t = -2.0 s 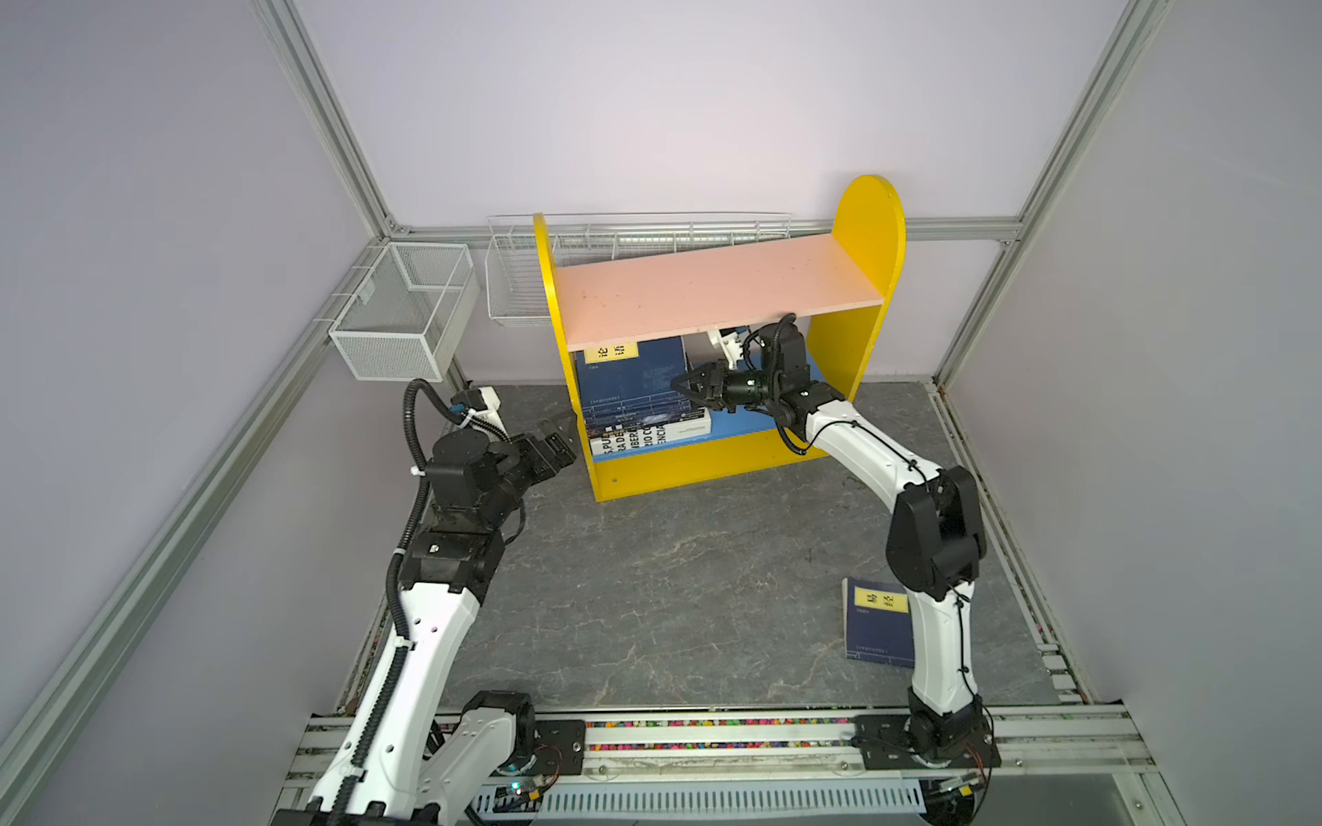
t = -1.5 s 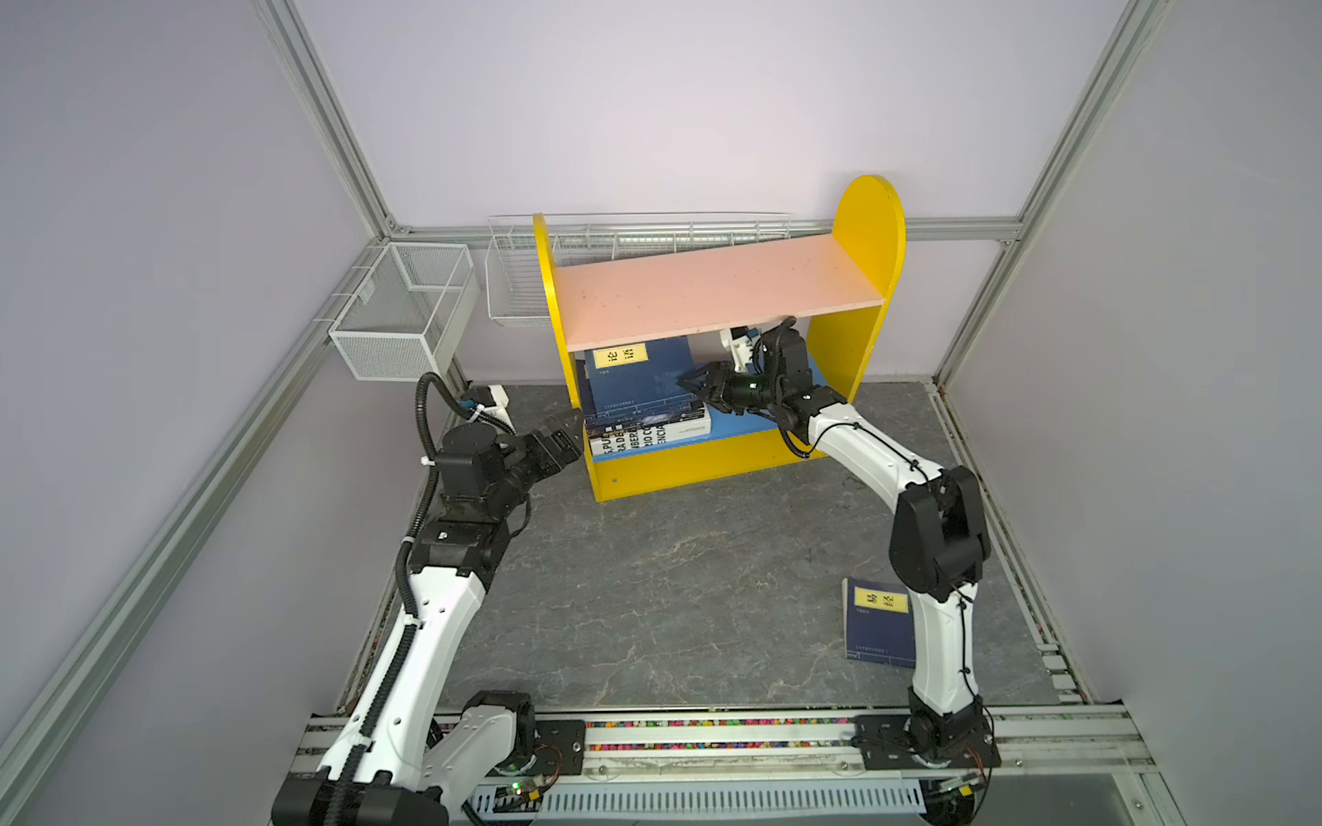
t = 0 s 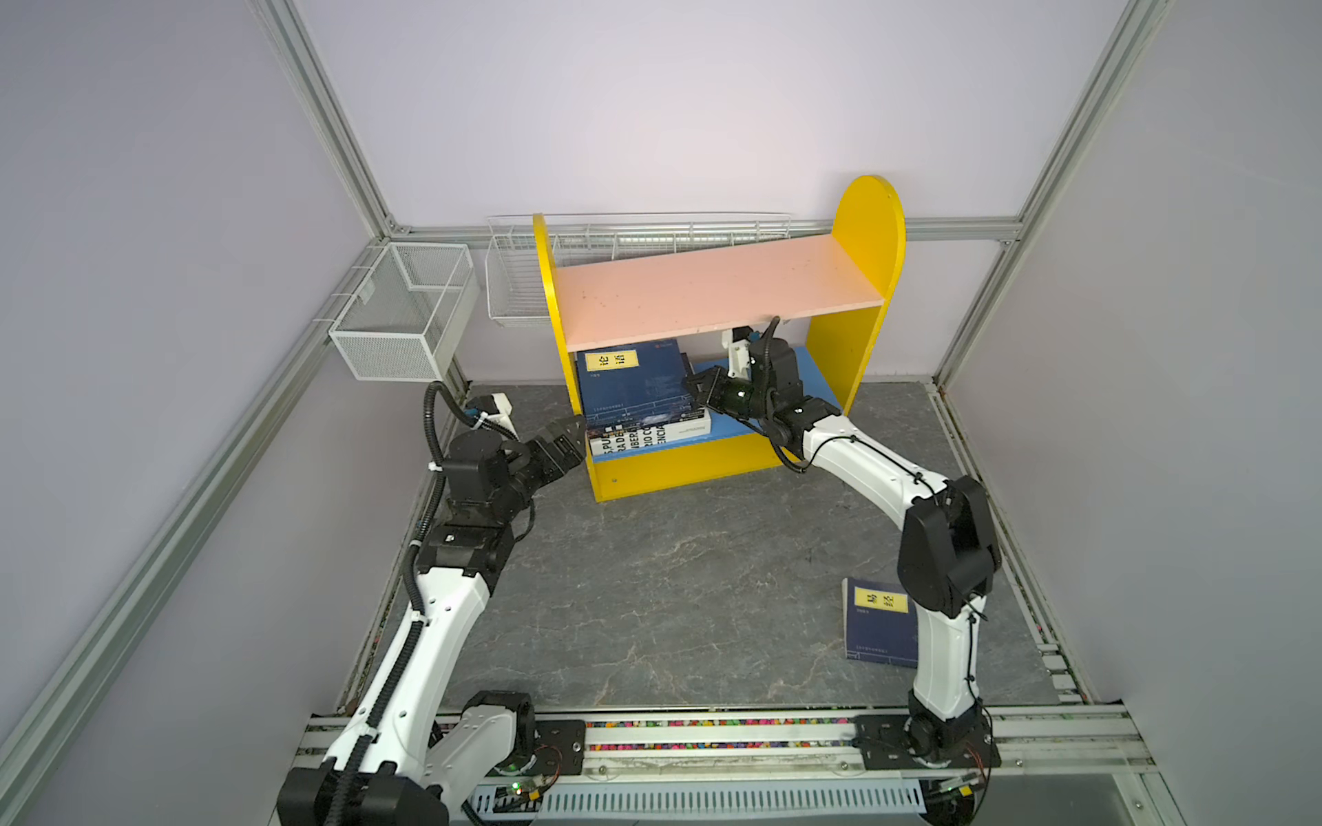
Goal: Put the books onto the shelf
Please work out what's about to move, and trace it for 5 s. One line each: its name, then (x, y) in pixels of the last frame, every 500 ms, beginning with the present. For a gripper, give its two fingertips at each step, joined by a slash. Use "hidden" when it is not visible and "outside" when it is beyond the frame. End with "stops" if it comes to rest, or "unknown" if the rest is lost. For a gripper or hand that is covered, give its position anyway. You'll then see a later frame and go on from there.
robot's left gripper: (540, 443)/(582, 420) (541, 445)/(582, 421) (542, 446)/(583, 423) (542, 446)/(584, 423) (547, 455)/(588, 433) (592, 512)/(633, 502) (732, 563)/(776, 572) (826, 564)/(867, 575) (841, 593)/(880, 599) (857, 591)/(888, 594) (869, 588)/(882, 589)
robot's right gripper: (684, 381)/(687, 383) (683, 379)/(686, 380) (679, 380)/(682, 382) (676, 380)/(689, 386) (695, 382)/(721, 389) (757, 451)/(800, 456) (874, 546)/(919, 572) (908, 575)/(944, 614) (895, 577)/(928, 617) (893, 563)/(923, 603) (892, 557)/(920, 596)

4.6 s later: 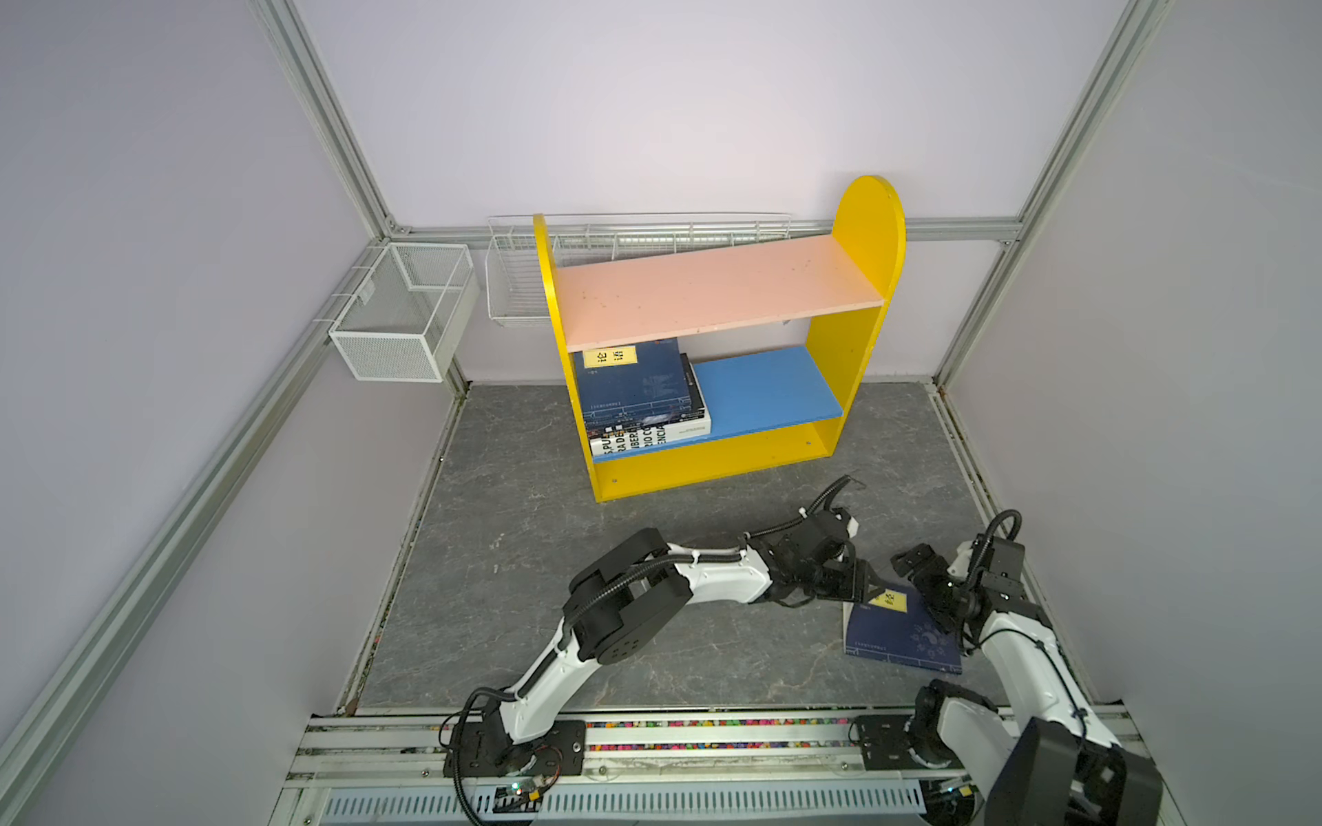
navy book with flower emblem: (901, 626) (901, 624) (886, 611) (789, 502) (756, 458) (786, 444) (781, 439) (779, 444) (768, 446) (763, 443) (757, 438)
robot's left gripper: (860, 590)/(888, 593) (868, 587)/(880, 588) (855, 572)/(858, 573) (782, 476)/(785, 476) (752, 433)/(756, 433) (756, 415)/(759, 415) (755, 410)/(758, 410) (735, 421)/(737, 421) (682, 429)/(718, 426) (689, 478)/(727, 473) (740, 465)/(747, 463)
robot's right gripper: (893, 561)/(922, 600) (892, 556)/(919, 596) (886, 541)/(910, 574) (869, 508)/(879, 534) (838, 500)/(841, 516) (821, 484)/(820, 493) (812, 453)/(801, 464) (812, 429)/(804, 432) stops

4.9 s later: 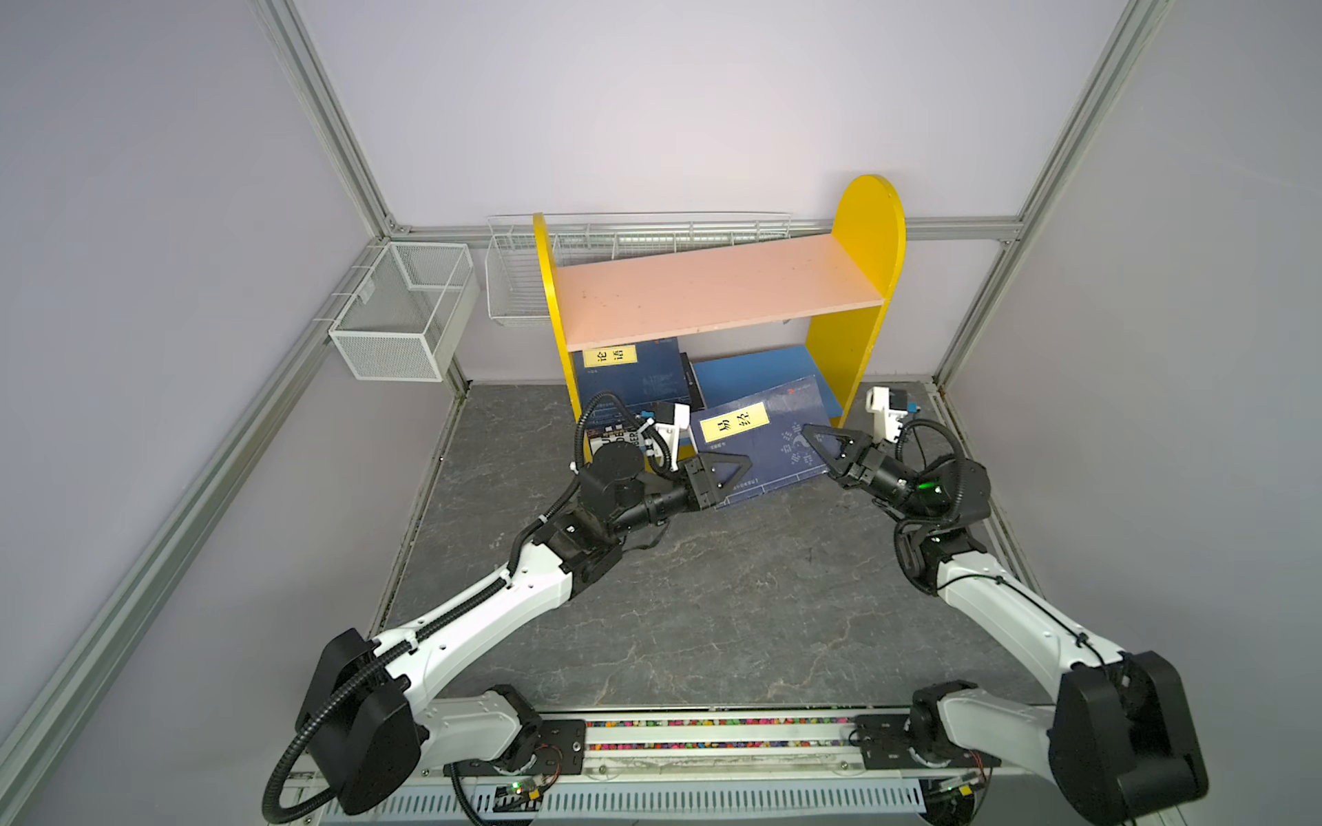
navy book with flower emblem: (760, 440) (733, 427) (737, 442) (729, 427) (716, 391) (676, 366) (648, 369) (633, 374) stops
robot's left gripper: (738, 466)/(749, 463) (716, 449)/(720, 449) (715, 459)/(719, 460) (701, 456)/(708, 457) (545, 447)/(599, 435) (500, 449)/(563, 428) (510, 438)/(565, 415) (515, 441)/(568, 418) (538, 440)/(586, 419) (550, 417)/(594, 395) (558, 417)/(604, 394)
robot's right gripper: (803, 428)/(801, 429) (795, 438)/(791, 445) (792, 463)/(791, 465) (785, 462)/(785, 463) (764, 410)/(764, 412) (718, 379)/(719, 381) (684, 378)/(685, 379) (673, 378)/(675, 380) stops

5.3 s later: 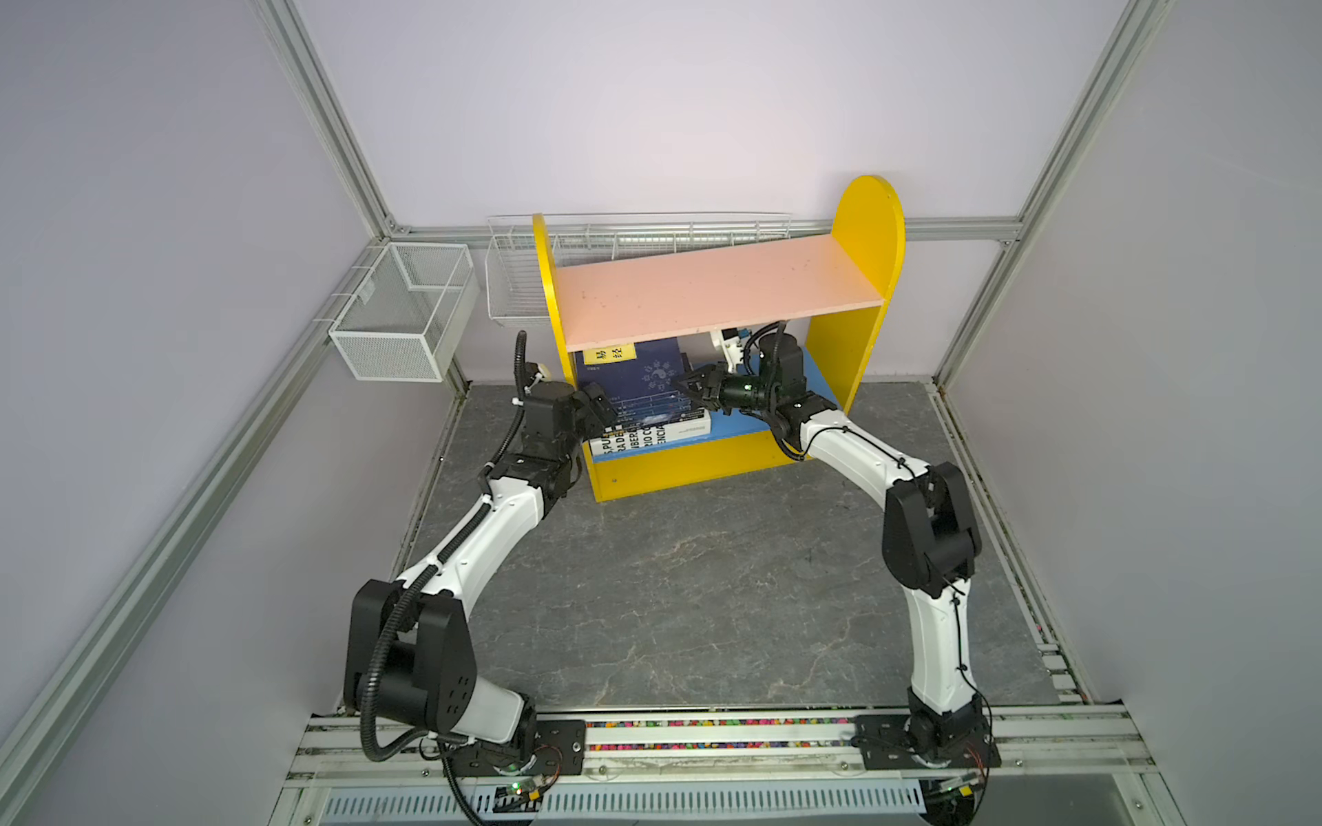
navy book with flower emblem: (630, 376) (632, 378) (638, 380) (650, 395) (662, 446) (673, 525) (673, 525) (673, 524) (673, 521) (684, 509) (696, 498)
robot's left gripper: (559, 417)/(603, 390) (559, 423)/(602, 393) (563, 414)/(606, 387) (556, 403)/(601, 379) (557, 440)/(602, 416) (558, 481)/(603, 459) (583, 563)/(623, 539) (618, 548)/(648, 527) (624, 543)/(651, 523) (613, 533)/(645, 507) (643, 520)/(655, 480)
robot's right gripper: (671, 382)/(673, 385) (676, 372)/(685, 379) (691, 374)/(702, 378) (697, 374)/(710, 378) (684, 389)/(698, 393) (693, 402)/(708, 405) (723, 501)/(746, 505) (708, 527)/(729, 533) (701, 526)/(705, 528) (716, 510)/(720, 510) (736, 520)/(739, 516)

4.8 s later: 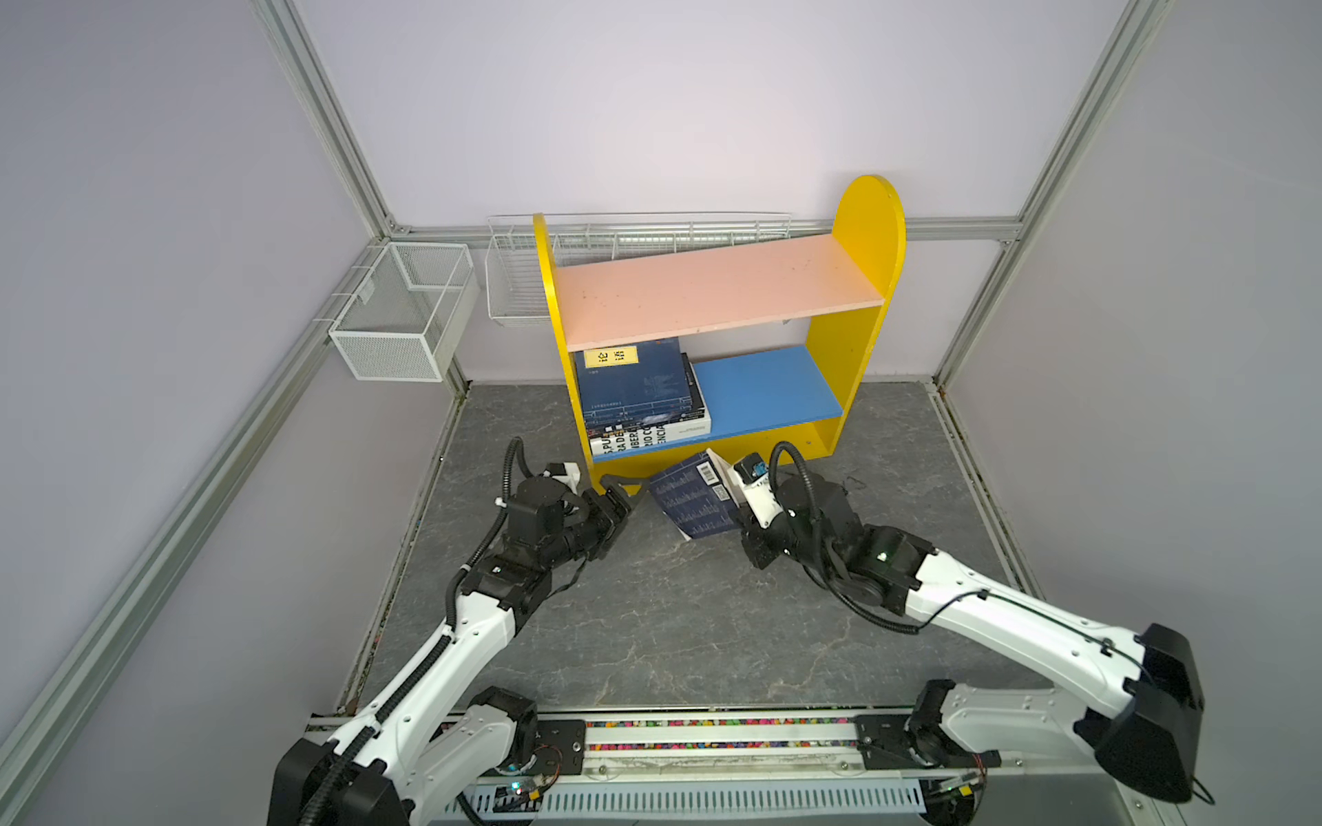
navy book with flower emblem: (696, 496) (697, 501) (698, 507) (691, 501) (657, 448) (658, 388) (674, 356) (689, 350) (717, 355) (732, 387) (721, 406)
robot's left gripper: (626, 519)/(647, 485) (656, 518)/(659, 477) (664, 516)/(665, 495) (661, 505)/(661, 501) (609, 440)/(610, 437) (576, 365)/(577, 364) (620, 364)/(622, 363) (649, 368)/(652, 368) (636, 364)/(665, 354) (663, 389)/(683, 379) (683, 396)/(685, 396)
robot's right gripper: (730, 512)/(734, 509) (730, 536)/(734, 531) (729, 538)/(732, 534) (723, 541)/(756, 505) (782, 492)/(833, 473) (709, 463)/(724, 450) (697, 436)/(694, 421) (698, 411)/(696, 409) (734, 396)/(733, 396) (763, 432)/(763, 431) (756, 446)/(755, 445)

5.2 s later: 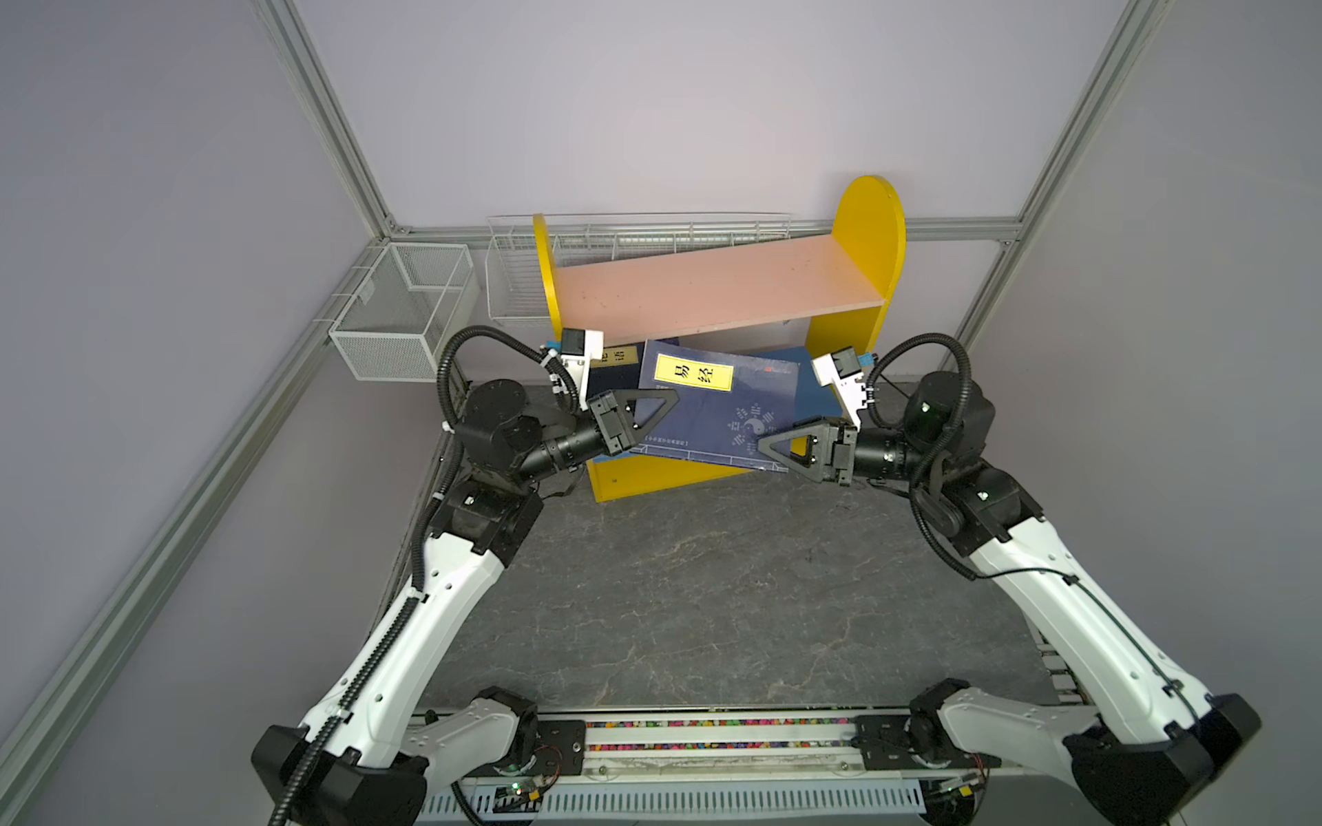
navy book with flower emblem: (715, 405) (680, 399) (675, 384) (680, 383) (678, 392) (667, 409) (653, 392) (641, 367) (633, 373) stops
robot's left gripper: (674, 397)/(676, 397) (639, 399)/(642, 397) (635, 388)/(636, 386) (644, 387)/(645, 386) (644, 396)/(645, 395) (555, 417)/(602, 402) (519, 457)/(572, 434) (511, 454)/(563, 428) (519, 464)/(568, 437) (517, 470)/(564, 441) (516, 477)/(563, 447)
robot's right gripper: (756, 444)/(757, 439) (765, 444)/(772, 443) (750, 428)/(757, 433) (747, 406)/(749, 410) (740, 405)/(741, 406) (721, 422)/(721, 423) (705, 401)/(705, 402) (685, 377)/(685, 378) (680, 372)/(681, 374) stops

